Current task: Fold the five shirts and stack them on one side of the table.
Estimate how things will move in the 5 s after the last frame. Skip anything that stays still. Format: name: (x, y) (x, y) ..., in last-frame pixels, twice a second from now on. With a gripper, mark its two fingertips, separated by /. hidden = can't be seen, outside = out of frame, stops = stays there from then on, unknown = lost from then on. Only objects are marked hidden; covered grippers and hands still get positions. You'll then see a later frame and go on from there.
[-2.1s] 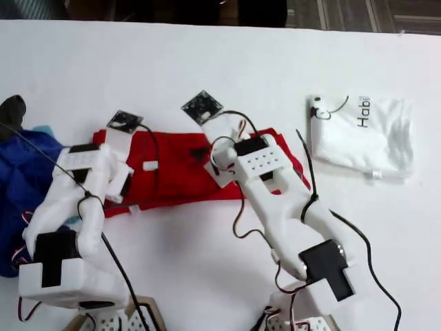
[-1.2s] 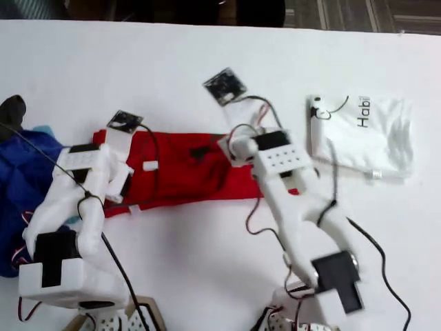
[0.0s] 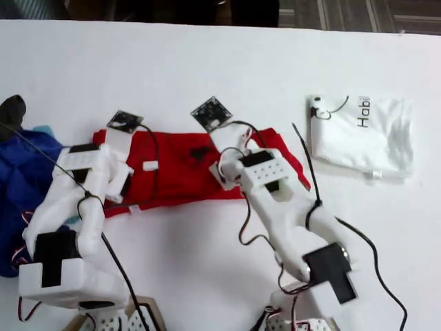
red shirt: (198, 169) (198, 169) (198, 169) (198, 168) (198, 168) (197, 168) (197, 169) (200, 168) (209, 166) (233, 166) (248, 168)
left gripper: (117, 174)/(112, 172) (117, 174)/(111, 172) (117, 174)/(111, 172) (115, 173)/(101, 171) (112, 173)/(92, 170) (110, 172)/(82, 168) (116, 177)/(89, 171) (116, 170)/(109, 168) (137, 151)/(131, 150) (210, 151)/(205, 148) (267, 158)/(261, 153)
right gripper: (223, 176)/(228, 172) (251, 176)/(256, 174) (298, 188)/(303, 186) (303, 198)/(308, 197) (308, 209)/(314, 208) (314, 219)/(319, 219) (314, 219)/(319, 219) (320, 222)/(325, 222) (338, 230)/(344, 231) stops

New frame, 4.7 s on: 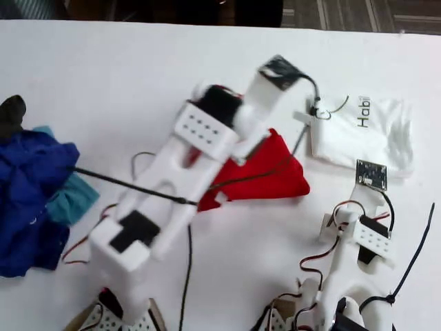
red shirt: (243, 167) (252, 168) (252, 171) (252, 172) (251, 171) (249, 169) (247, 168) (247, 168) (248, 169) stops
left gripper: (245, 154)/(240, 150) (282, 161)/(276, 155) (238, 139)/(222, 131) (224, 140)/(210, 134) (219, 143)/(208, 138) (207, 136)/(194, 130) (187, 124)/(172, 119) (94, 124)/(81, 124) (55, 160)/(42, 162) (56, 177)/(42, 179) (56, 177)/(42, 178)
right gripper: (338, 230)/(344, 231) (338, 230)/(344, 231) (338, 230)/(344, 231) (338, 230)/(344, 231) (339, 227)/(345, 228) (341, 222)/(346, 223) (339, 209)/(345, 210) (264, 171)/(269, 168) (221, 166)/(226, 162) (251, 185)/(256, 183) (276, 197)/(282, 195)

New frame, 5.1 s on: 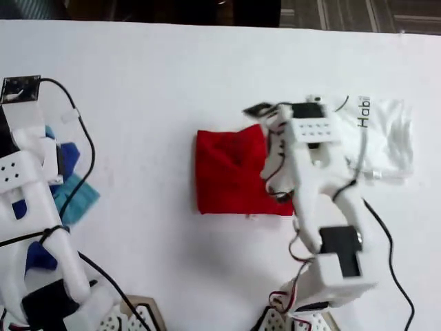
red shirt: (249, 172) (249, 172) (249, 172) (249, 166) (249, 160) stops
left gripper: (56, 177)/(42, 178) (74, 177)/(60, 177) (78, 180)/(64, 180) (78, 180)/(64, 180) (78, 179)/(64, 179) (90, 172)/(76, 170) (165, 149)/(152, 146) (210, 143)/(198, 140) (212, 141)/(201, 139) (206, 139)/(195, 137) (199, 137)/(189, 135)
right gripper: (280, 199)/(287, 198) (273, 146)/(280, 144) (275, 135)/(284, 133) (275, 127)/(280, 126) (274, 119)/(279, 117) (277, 130)/(291, 128) (279, 155)/(291, 152) (281, 190)/(291, 187) (284, 177)/(296, 175) (289, 152)/(303, 151) (293, 128)/(310, 128)

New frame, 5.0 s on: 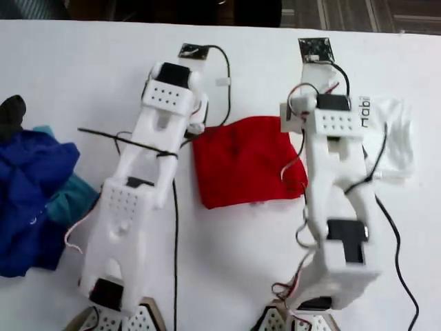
left gripper: (199, 137)/(189, 135) (212, 172)/(199, 168) (212, 201)/(203, 197) (210, 201)/(204, 199) (175, 173)/(168, 172) (142, 183)/(135, 183) (136, 185)/(129, 185) (136, 185)/(129, 185) (136, 185)/(129, 185) (134, 185)/(127, 185) (127, 184)/(121, 183)
right gripper: (293, 128)/(310, 128) (288, 126)/(307, 126) (283, 146)/(305, 146) (287, 131)/(308, 131) (280, 138)/(303, 138) (265, 152)/(289, 150) (263, 151)/(287, 148) (263, 153)/(287, 148) (259, 157)/(282, 152) (254, 157)/(276, 152) (252, 151)/(276, 146)

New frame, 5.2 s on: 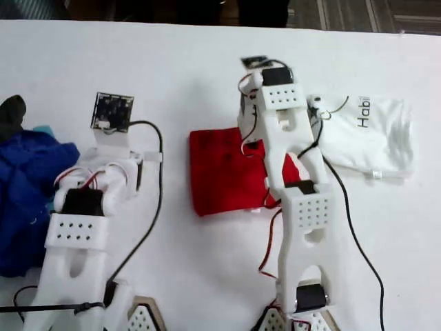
red shirt: (243, 169) (243, 169) (244, 169) (247, 169) (281, 156) (336, 134) (358, 128) (361, 133) (365, 138) stops
left gripper: (125, 183)/(118, 183) (125, 183)/(118, 183) (125, 183)/(118, 183) (125, 183)/(118, 183) (125, 183)/(118, 183) (125, 184)/(118, 183) (125, 186)/(118, 185) (125, 188)/(119, 187) (126, 190)/(119, 189) (110, 189)/(103, 189) (92, 190)/(85, 190)
right gripper: (251, 149)/(276, 144) (243, 158)/(269, 152) (245, 164)/(263, 159) (253, 164)/(259, 162) (288, 152)/(294, 150) (345, 131)/(350, 129) (378, 124)/(384, 122) (389, 123)/(399, 123) (401, 123)/(415, 124) (394, 132)/(404, 132) (396, 136)/(404, 137)

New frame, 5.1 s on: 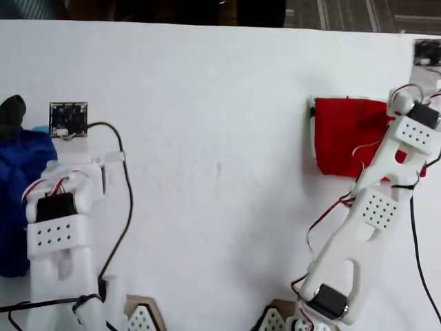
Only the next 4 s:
dark blue shirt: (31, 203) (31, 203) (31, 203) (31, 203) (31, 203) (31, 203) (31, 203) (34, 186) (85, 166)
left gripper: (90, 191)/(83, 191) (90, 191)/(83, 191) (90, 191)/(83, 191) (80, 193)/(70, 194) (42, 200)/(19, 202) (37, 203)/(20, 205) (33, 205)/(21, 207) (44, 156)/(38, 155) (102, 125)/(96, 123)
right gripper: (398, 136)/(406, 137) (403, 128)/(411, 131) (404, 141)/(412, 144) (411, 147)/(418, 150) (429, 138)/(434, 142) (395, 167)/(401, 168) (360, 197)/(369, 194) (341, 205)/(349, 203) (330, 206)/(338, 204)

